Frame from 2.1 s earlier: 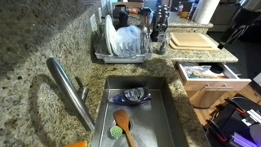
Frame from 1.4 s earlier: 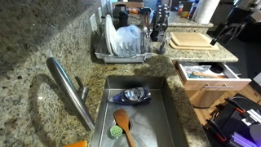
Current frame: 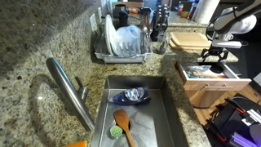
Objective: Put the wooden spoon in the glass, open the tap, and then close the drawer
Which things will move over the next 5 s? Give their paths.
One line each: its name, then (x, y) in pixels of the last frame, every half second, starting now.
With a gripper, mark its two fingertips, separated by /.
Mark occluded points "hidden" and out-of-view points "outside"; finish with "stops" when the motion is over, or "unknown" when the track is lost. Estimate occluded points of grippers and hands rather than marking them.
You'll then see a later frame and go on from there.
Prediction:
wooden spoon: (210, 76) (210, 76) (210, 76) (210, 76) (210, 76) (210, 76) (210, 76) (210, 75) (209, 75) (211, 72) (217, 65)
gripper: (217, 64)/(204, 63) (223, 72)/(208, 69) (215, 74)/(202, 69) (208, 76)/(197, 71) (207, 76)/(197, 70) (216, 78)/(206, 73) (216, 79)/(206, 74) (214, 79)/(206, 75) (210, 78)/(207, 76) (209, 75)/(206, 74) (218, 65)/(214, 64)

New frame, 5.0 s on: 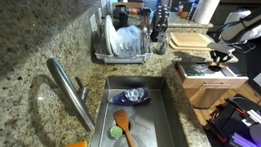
wooden spoon: (217, 65) (228, 45) (227, 26) (216, 18) (198, 16) hidden hidden hidden hidden hidden hidden
gripper: (218, 65)/(214, 64) (228, 47)/(224, 45) (230, 20)/(227, 18) (226, 17)/(223, 14) (202, 10)/(200, 8) (197, 7)/(194, 4) outside outside outside outside outside

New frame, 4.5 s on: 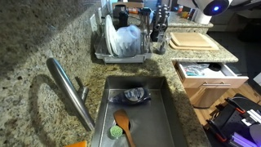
wooden spoon: hidden hidden (176, 6) (177, 9) (170, 8) (163, 9) (167, 10) (171, 12) (173, 12) (170, 12) (167, 12)
gripper: outside outside outside outside outside outside outside (173, 8)/(170, 8) (172, 12)/(169, 13) (165, 6)/(161, 6) (167, 8)/(163, 8)

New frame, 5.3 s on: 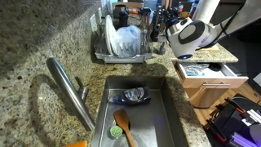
wooden spoon: (166, 12) (169, 13) (169, 15) (169, 16) (169, 17) (168, 17) (168, 18) (168, 18) (168, 21) (168, 26) hidden
gripper: (166, 7)/(163, 8) (172, 5)/(169, 5) (172, 11)/(168, 12) (170, 13)/(167, 13) (171, 13)/(167, 14) (170, 11)/(166, 12) (171, 12)/(168, 13) (170, 13)/(167, 13) (170, 13)/(166, 14) (173, 14)/(161, 16) (173, 9)/(159, 11)

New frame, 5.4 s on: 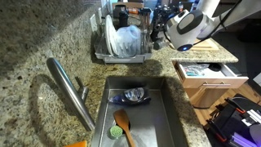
gripper: (169, 5)/(156, 7) outside (147, 13)/(135, 14) (142, 24)/(131, 24) (116, 64)/(105, 69) (116, 59)/(104, 66) (102, 66)/(89, 75) (106, 70)/(95, 79) (100, 72)/(88, 81) (96, 72)/(84, 82) (94, 72)/(81, 82)

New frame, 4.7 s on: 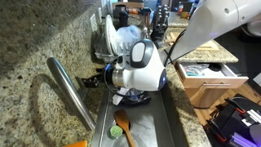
gripper: (96, 72)/(83, 81) (93, 73)/(80, 83) (90, 73)/(77, 83) (87, 77)/(80, 82) (86, 70)/(86, 70) (95, 59)/(92, 60) (95, 59)/(91, 61) (102, 67)/(93, 71) (124, 76)/(109, 84) (143, 63)/(125, 72) (160, 61)/(142, 67)

